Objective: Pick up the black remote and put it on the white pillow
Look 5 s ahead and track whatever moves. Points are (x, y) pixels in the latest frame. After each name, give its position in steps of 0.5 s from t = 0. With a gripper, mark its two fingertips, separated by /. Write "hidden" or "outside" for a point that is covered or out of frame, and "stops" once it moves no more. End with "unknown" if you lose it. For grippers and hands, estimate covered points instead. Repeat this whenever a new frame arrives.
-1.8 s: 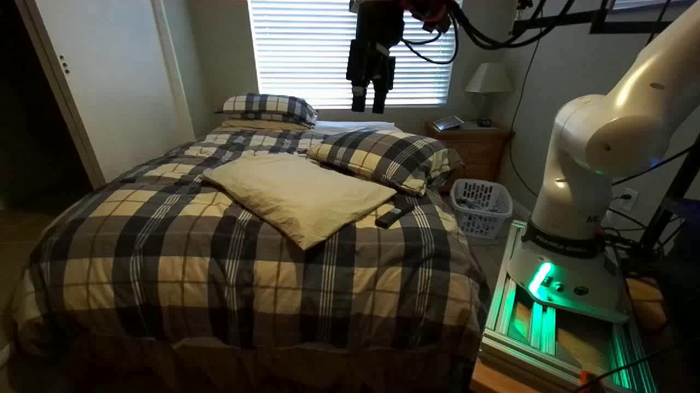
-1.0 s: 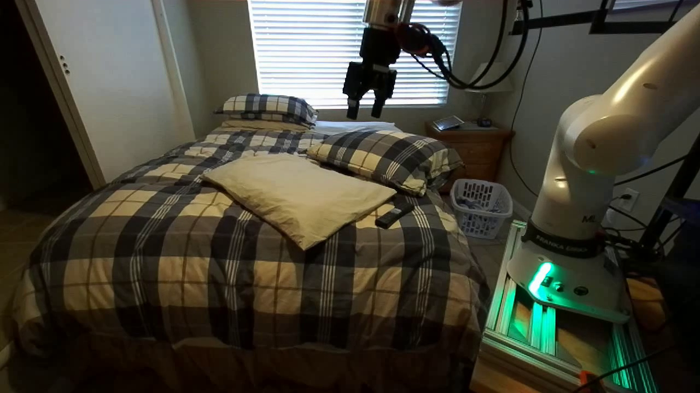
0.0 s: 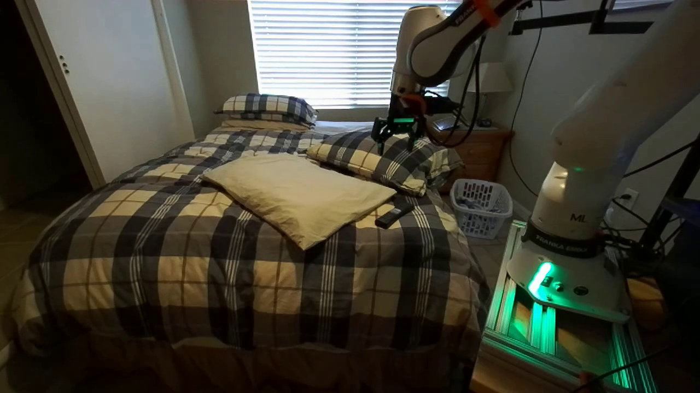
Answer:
gripper: (408, 151)/(381, 154) (406, 151)/(379, 153) (410, 172)/(384, 170) (414, 189)/(389, 187) (408, 203)/(384, 200) (406, 210)/(383, 208) (405, 214)/(382, 212) (401, 215)/(378, 212) (396, 213)/(373, 209) (394, 211)/(372, 208) (399, 216)/(381, 215)

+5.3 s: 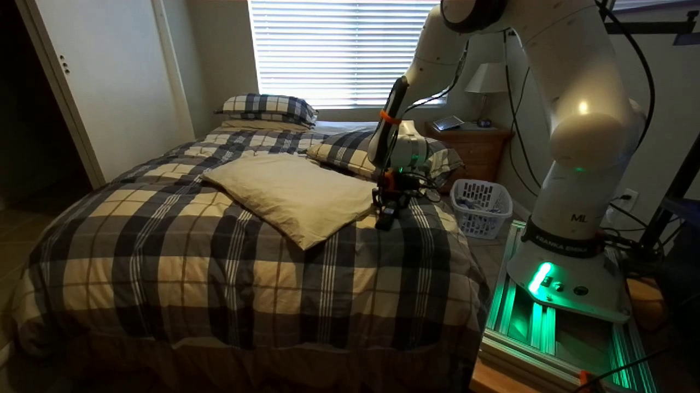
black remote control: (387, 215) (386, 216) (384, 222) (384, 221) (384, 221) (384, 221) (384, 222) (382, 222) (381, 219) (376, 208) (365, 186)
gripper: (396, 216)/(381, 215) (394, 213)/(379, 213) (386, 188)/(372, 191) (392, 181)/(372, 185) (402, 197)/(378, 198) (399, 212)/(375, 213) (393, 218)/(373, 219) (390, 221)/(376, 222) (391, 222)/(376, 223) (382, 209)/(368, 210) (367, 182)/(354, 185)

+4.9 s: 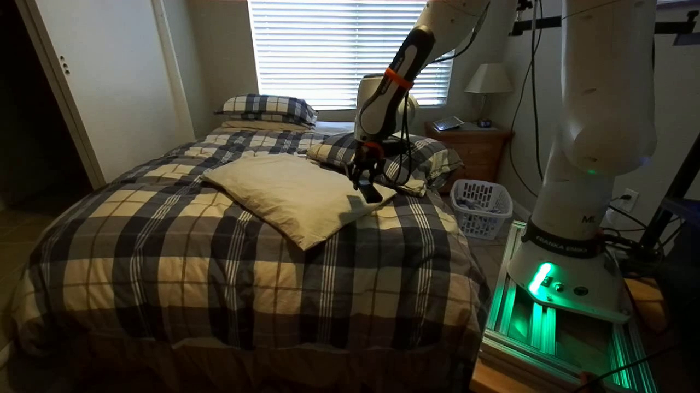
black remote control: (367, 189) (355, 175) (357, 187) (362, 214) (363, 215) (364, 216) (364, 216) (364, 216) (362, 214) (360, 212) (354, 202)
gripper: (370, 185)/(356, 188) (354, 168)/(342, 172) (354, 169)/(342, 173) (338, 160)/(328, 165) (342, 165)/(325, 173) (366, 180)/(347, 188) (377, 196)/(356, 203) (379, 208)/(359, 214) (374, 217)/(358, 222) (370, 219)/(359, 222) (359, 204)/(348, 207)

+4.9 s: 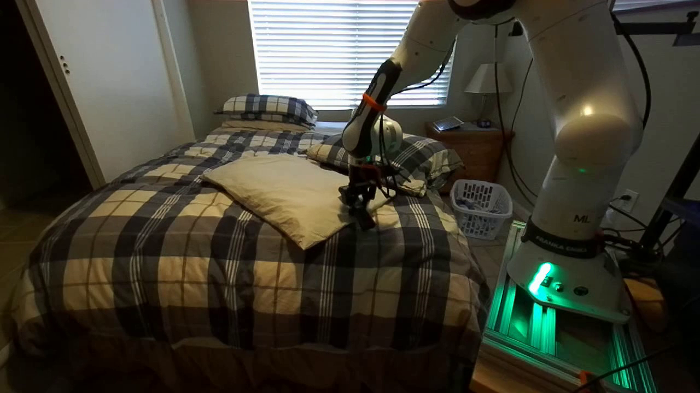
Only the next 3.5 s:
black remote control: (359, 211) (341, 180) (315, 157) (302, 161) (296, 182) stops
gripper: (363, 211)/(353, 214) (345, 179)/(335, 182) (318, 156)/(308, 159) (306, 158)/(296, 161) (301, 153)/(284, 159) (297, 136)/(279, 142) (310, 123)/(288, 130) (322, 123)/(298, 129)

